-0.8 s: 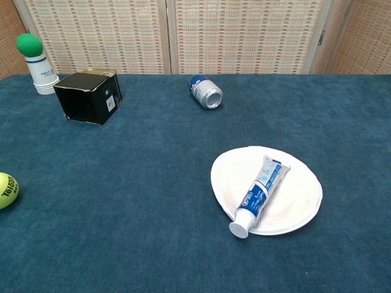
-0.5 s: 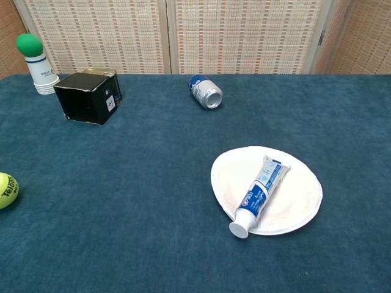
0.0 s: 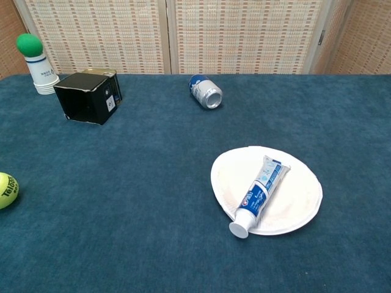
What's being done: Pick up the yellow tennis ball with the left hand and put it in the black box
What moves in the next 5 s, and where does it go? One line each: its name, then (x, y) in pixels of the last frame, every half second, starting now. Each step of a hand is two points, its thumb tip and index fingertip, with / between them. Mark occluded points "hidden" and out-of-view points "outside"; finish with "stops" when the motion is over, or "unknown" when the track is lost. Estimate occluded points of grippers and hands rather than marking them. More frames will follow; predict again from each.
yellow tennis ball: (1, 190) (1, 190) (1, 190) (1, 190) (1, 190) (14, 179) (26, 167) (39, 155) (53, 141) (85, 109) (87, 103)
left robot hand: outside outside outside outside outside (22, 204)/(7, 200) (31, 195)/(15, 193) (46, 180)/(30, 179) (53, 165)/(38, 162) (78, 142)/(87, 107) (81, 145)/(89, 110)

